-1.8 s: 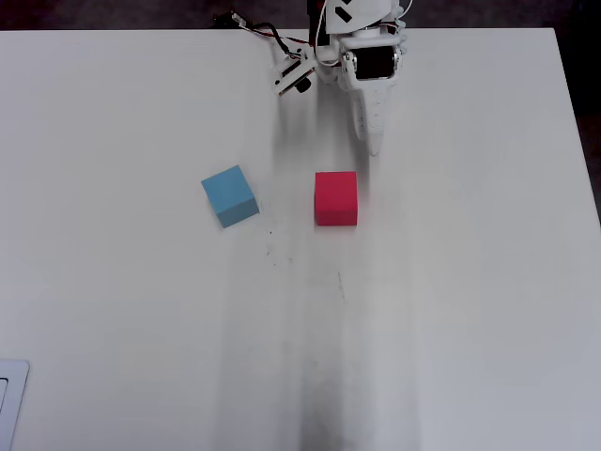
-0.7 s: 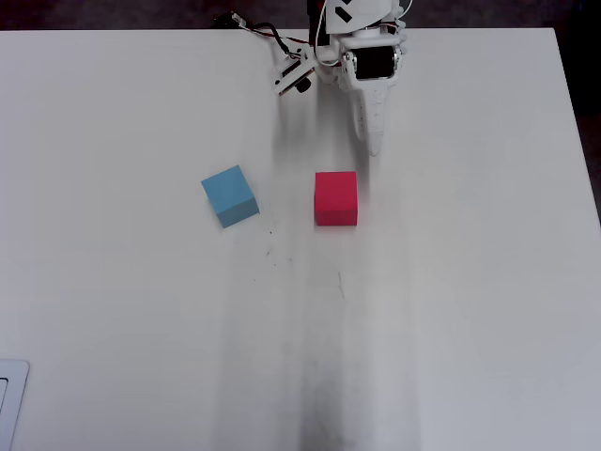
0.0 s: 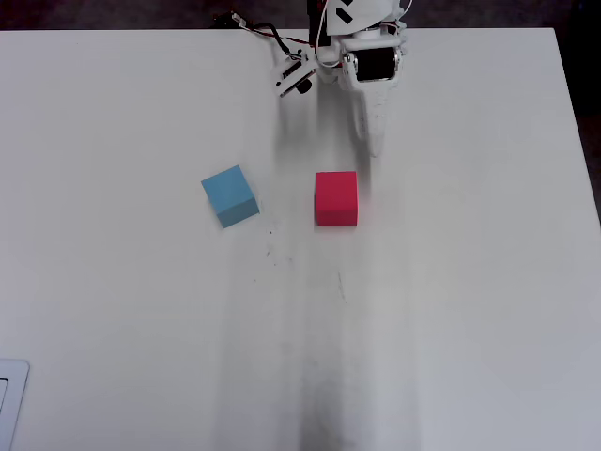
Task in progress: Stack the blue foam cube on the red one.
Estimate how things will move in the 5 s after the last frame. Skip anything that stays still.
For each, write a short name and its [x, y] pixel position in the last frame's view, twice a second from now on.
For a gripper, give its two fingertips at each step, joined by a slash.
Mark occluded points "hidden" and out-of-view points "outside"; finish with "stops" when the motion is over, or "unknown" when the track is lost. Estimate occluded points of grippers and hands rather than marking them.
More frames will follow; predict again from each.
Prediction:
blue foam cube: [230, 196] [230, 196] [230, 196] [230, 196] [230, 197] [231, 198] [232, 199] [231, 198] [230, 198] [301, 163] [317, 170]
gripper: [366, 139]/[367, 145] [352, 128]/[350, 135] [288, 128]/[286, 138] [218, 132]/[216, 148] [208, 160]/[205, 177] [218, 182]/[217, 200] [225, 186]/[224, 204] [225, 187]/[224, 199] [223, 184]/[222, 196] [284, 150]/[281, 160] [323, 141]/[321, 151]

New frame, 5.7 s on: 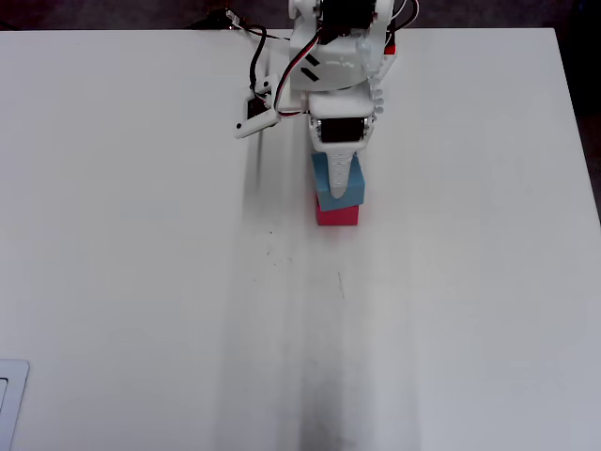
gripper: [333, 164]/[331, 174] [335, 162]/[332, 176] [337, 151]/[333, 176] [354, 117]/[354, 126] [368, 140]/[369, 143] [375, 144]/[376, 146] [376, 140]/[377, 140] [376, 141]/[378, 145] stops

